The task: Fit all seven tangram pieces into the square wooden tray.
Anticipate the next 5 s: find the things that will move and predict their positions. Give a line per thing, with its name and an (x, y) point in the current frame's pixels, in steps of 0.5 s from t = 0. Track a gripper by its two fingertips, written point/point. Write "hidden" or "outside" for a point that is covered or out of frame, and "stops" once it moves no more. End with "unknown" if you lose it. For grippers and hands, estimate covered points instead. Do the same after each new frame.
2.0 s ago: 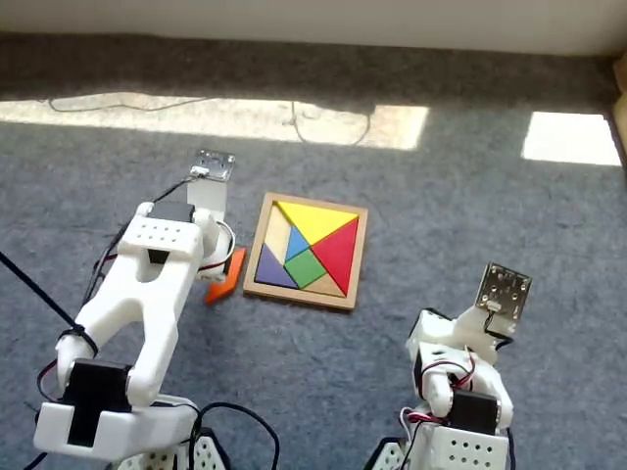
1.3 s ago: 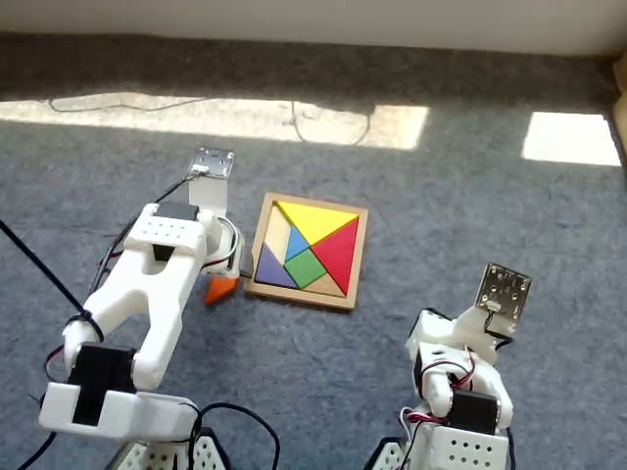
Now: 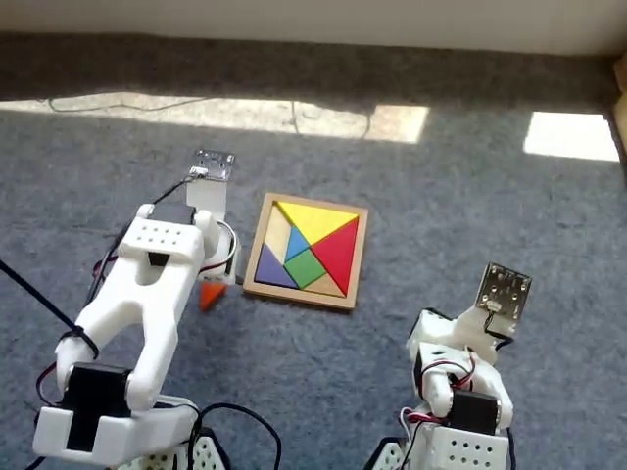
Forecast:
orange parallelogram tangram piece: (216, 278) (212, 276) (215, 273) (245, 263) (275, 254) (295, 244) (281, 238) (279, 235) stops
left gripper: (202, 274)/(242, 282) (202, 274)/(229, 280) (208, 272)/(224, 276) (238, 261)/(255, 266) (268, 250)/(285, 256) (286, 239)/(305, 245) (272, 229)/(296, 235) (268, 223)/(291, 229) (265, 221)/(284, 226) (263, 222)/(277, 227) (251, 228)/(266, 231)

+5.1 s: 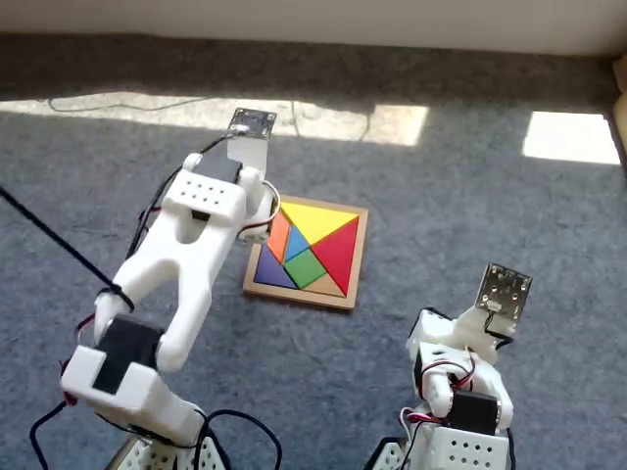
left gripper: (249, 229)/(264, 232) (240, 227)/(254, 226) (230, 220)/(242, 216) (227, 218)/(238, 213) (220, 215)/(231, 209) (197, 239)/(207, 232) (184, 298)/(195, 296) (183, 331)/(195, 331) stops
right gripper: (460, 336)/(450, 331) (460, 336)/(450, 331) (460, 336)/(450, 331) (460, 336)/(450, 331) (460, 336)/(450, 331) (460, 336)/(450, 331) (452, 339)/(440, 335) (446, 341)/(434, 338) stops

